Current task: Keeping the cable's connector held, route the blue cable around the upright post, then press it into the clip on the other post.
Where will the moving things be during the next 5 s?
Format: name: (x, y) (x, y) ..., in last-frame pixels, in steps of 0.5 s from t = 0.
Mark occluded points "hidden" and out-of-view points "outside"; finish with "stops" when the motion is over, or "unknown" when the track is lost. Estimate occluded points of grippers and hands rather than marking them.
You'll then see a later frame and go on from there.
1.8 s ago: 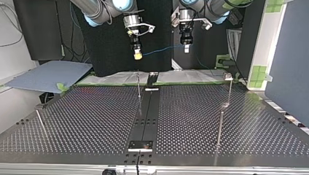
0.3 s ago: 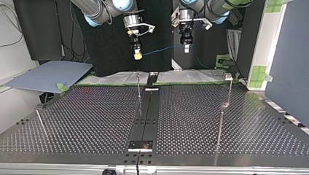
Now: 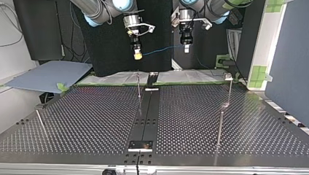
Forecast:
robot's right gripper: (138, 56) (138, 56) (138, 56) (138, 56) (138, 56) (138, 56) (138, 56) (138, 56) (140, 55) (140, 49) (139, 50)

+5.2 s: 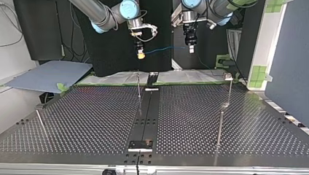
blue cable with connector: (184, 50) (187, 55) (191, 67) (196, 76) (202, 83) (211, 96) (215, 103) (218, 107) (214, 105) (209, 104) (205, 101)
robot's left gripper: (191, 51) (197, 55) (204, 69) (215, 82) (231, 96) (241, 113) (249, 128) (257, 134) (244, 132) (237, 130) (223, 124)
robot's right gripper: (141, 54) (146, 67) (149, 79) (153, 90) (154, 101) (158, 114) (159, 123) (164, 122) (161, 122) (161, 115) (161, 104)

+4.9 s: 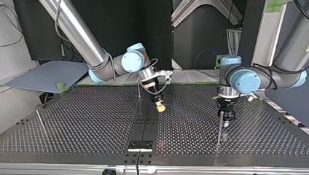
blue cable with connector: (205, 102) (202, 98) (200, 98) (199, 98) (197, 98) (196, 98) (194, 97) (193, 96) stops
robot's left gripper: (225, 124) (222, 122) (217, 118) (215, 118) (215, 118) (216, 118) (216, 117) (216, 118) (216, 118) (218, 117) (220, 116)
robot's right gripper: (161, 106) (159, 97) (157, 87) (155, 77) (153, 69) (147, 61) (142, 59) (136, 57) (131, 59) (127, 56) (124, 54)

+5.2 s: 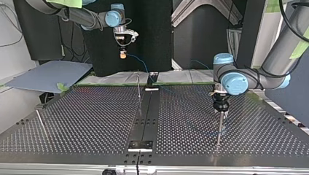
robot's left gripper: (221, 114) (216, 112) (213, 107) (217, 107) (223, 105) (228, 101) (228, 97) (226, 95) (227, 92) (235, 95) (238, 105)

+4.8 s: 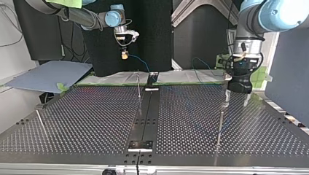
robot's left gripper: (237, 102) (248, 111) (253, 119) (236, 108) (228, 103) (227, 109) (231, 109) (235, 109) (231, 109) (214, 115) (193, 121)

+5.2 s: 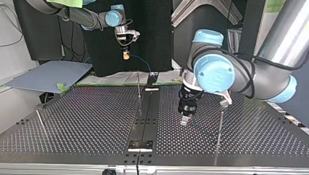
robot's left gripper: (184, 118) (188, 117) (195, 116) (192, 119) (190, 115) (189, 111) (189, 104) (185, 97) (178, 92) (173, 90) (166, 85)

